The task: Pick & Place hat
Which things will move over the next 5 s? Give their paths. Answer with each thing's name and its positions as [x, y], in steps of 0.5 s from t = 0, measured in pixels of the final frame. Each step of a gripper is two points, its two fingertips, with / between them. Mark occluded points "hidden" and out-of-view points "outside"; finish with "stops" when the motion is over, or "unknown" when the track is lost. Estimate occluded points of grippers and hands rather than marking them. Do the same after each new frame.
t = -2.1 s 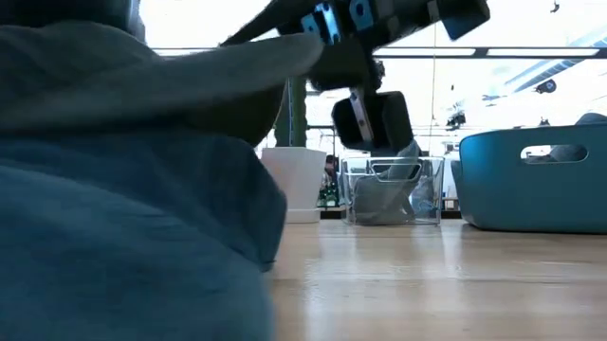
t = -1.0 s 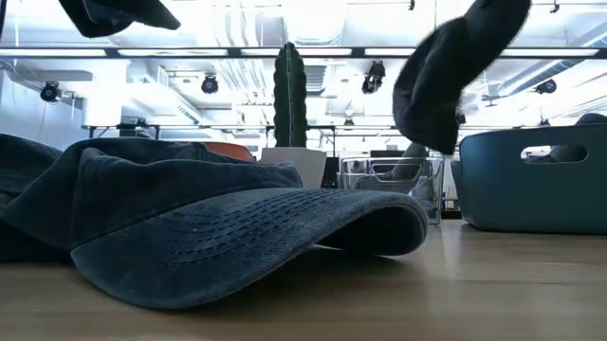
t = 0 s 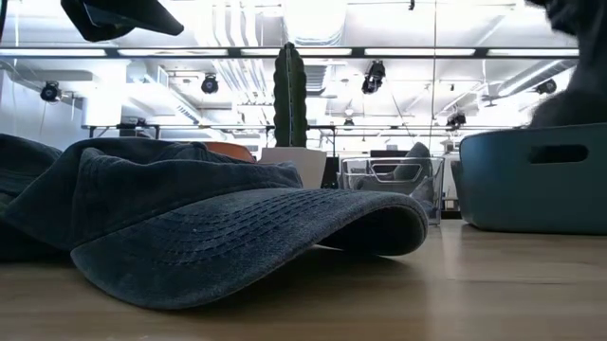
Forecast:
dark gray cap: [572, 123] [560, 131] [552, 134] [563, 138] [577, 144] stops
blue denim cap: [204, 218] [204, 218] [204, 218] [204, 218] [204, 218] [195, 217] [156, 204] [204, 95] [199, 75] [194, 55] [185, 49]
robot's left gripper: [183, 15]/outside [184, 16]/outside [146, 53]/[135, 14] [161, 73]/[153, 33] [190, 96]/[183, 69] [159, 149]/[144, 127] [137, 159]/[113, 130] [150, 13]/outside outside outside outside
robot's right gripper: [590, 67]/[590, 67] [549, 104]/[550, 104] [511, 115]/[533, 125] [507, 45]/[533, 62] outside [366, 89]/[458, 181] [242, 142]/[274, 191] [276, 17]/[276, 18] [258, 45]/[259, 45] [240, 12]/[241, 13] outside

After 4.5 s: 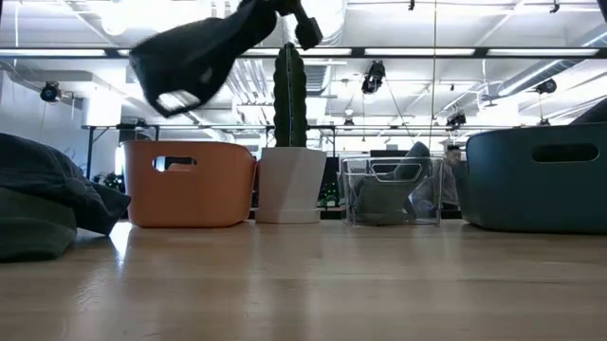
blue denim cap: [194, 55] [185, 49] [176, 42] [184, 50] [206, 64] [205, 73] [197, 90] [204, 127] [207, 161] [201, 177] [201, 178]
robot's left gripper: outside outside outside outside outside outside [189, 5]/[189, 5] [198, 56]/[198, 56] [209, 98]/[215, 99] [227, 85]/[243, 82] [210, 38]/[215, 29]
robot's right gripper: [240, 12]/[241, 13] outside outside outside outside/[230, 8] outside/[251, 11] outside outside outside outside/[329, 7] outside/[336, 3]

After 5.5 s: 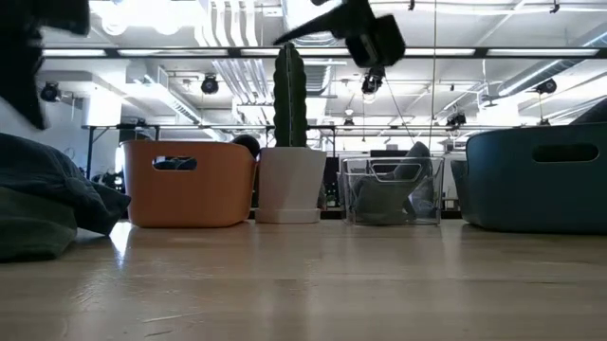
blue denim cap: [38, 185] [100, 177] [138, 172] [131, 181] [131, 192] [133, 196] [116, 207] [102, 217] [106, 198] [145, 129] [216, 31]
gray-green cap: [24, 225] [53, 233] [71, 237] [58, 238] [52, 239] [52, 239] hidden hidden hidden [116, 219] [119, 218]
robot's left gripper: [40, 127]/[41, 126] [79, 176]/[95, 151] [192, 94]/[204, 66] [72, 175]/[92, 156] [234, 136]/[244, 110] [167, 90]/[180, 51] [65, 220]/[84, 191] [22, 288]/outside [74, 271]/[61, 270] [115, 150]/[113, 129] [142, 37]/[141, 2]
robot's right gripper: outside/[275, 37] [246, 20]/[276, 61] [258, 39]/[288, 79] [208, 179]/[247, 218] [88, 50]/[131, 125] [252, 107]/[283, 132] [245, 142]/[272, 161] [223, 156]/[248, 181] [169, 117]/[190, 158] [225, 98]/[225, 100] outside

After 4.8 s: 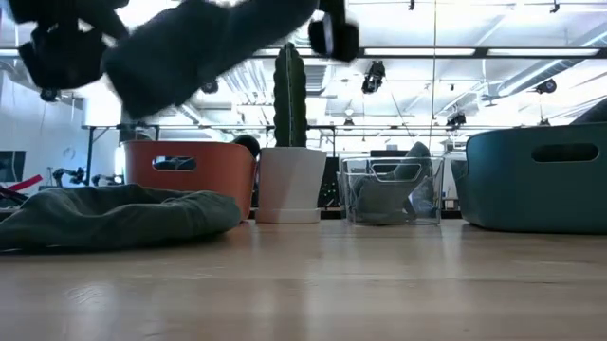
blue denim cap: [199, 45] [242, 9] [226, 9] [209, 85] [195, 161] stops
gray-green cap: [119, 218] [119, 218] [119, 218] [119, 218] [119, 218] [119, 218] [119, 218] [120, 218] [127, 219] [136, 224] [153, 219]
robot's left gripper: [133, 64]/[133, 31] [145, 6]/outside [135, 18]/outside [90, 16]/outside outside [77, 41]/[71, 10] [60, 97]/[63, 76] [63, 129]/[72, 119] [78, 151]/[93, 145] [75, 177]/[93, 170] [81, 200]/[99, 189]
robot's right gripper: [262, 0]/[262, 2] outside outside [218, 49]/[218, 49] [203, 133]/[204, 134] [193, 134]/[203, 144] [192, 77]/[215, 101] [183, 52]/[219, 90] [186, 209]/[227, 237] [231, 265]/[281, 292] [285, 299]/[340, 320]

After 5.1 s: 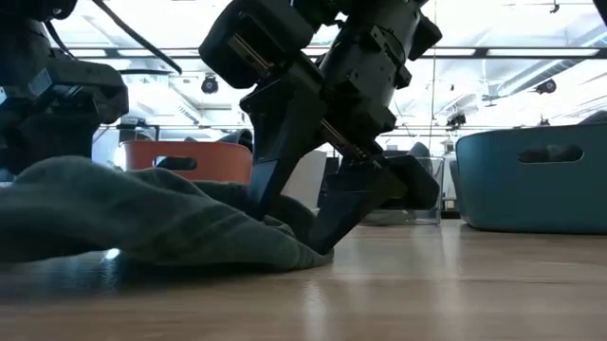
gray-green cap: [156, 218] [194, 210] [184, 210] [181, 191] [213, 160] [270, 123] [305, 123] [375, 118] [474, 99] [398, 59] [407, 69]
robot's left gripper: [72, 209]/[90, 198] [145, 140]/[159, 98] [167, 152]/[181, 108] [177, 141]/[182, 122] [100, 34]/[98, 32] [175, 33]/[172, 33] [221, 51]/[219, 51] [214, 58]/[195, 45] [163, 19]/outside [165, 18]/outside [166, 21]/outside
robot's right gripper: [287, 300]/[341, 321] [292, 302]/[346, 323] [259, 273]/[313, 300] [277, 214]/[323, 242] [319, 19]/[322, 60] outside outside outside outside outside [417, 2]/[417, 3]

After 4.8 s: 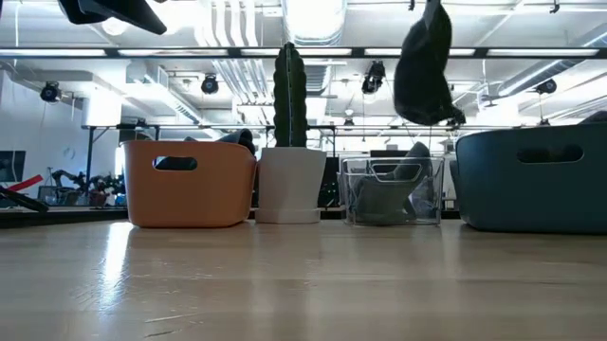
gray-green cap: [425, 68] [381, 71] [382, 152] [379, 170] [377, 186] [382, 170] [385, 176] stops
robot's left gripper: [165, 20]/outside [167, 21]/outside [165, 21]/outside [165, 29]/[168, 2] [160, 38]/[166, 12] [171, 26]/outside outside outside outside [171, 35]/[158, 6] [156, 138]/[146, 120]
robot's right gripper: outside [401, 8]/[401, 8] [408, 97]/[408, 98] [378, 131]/[378, 132] [382, 165]/[384, 167] [390, 100]/[403, 115] outside outside outside outside/[446, 1] [462, 70]/[450, 92]

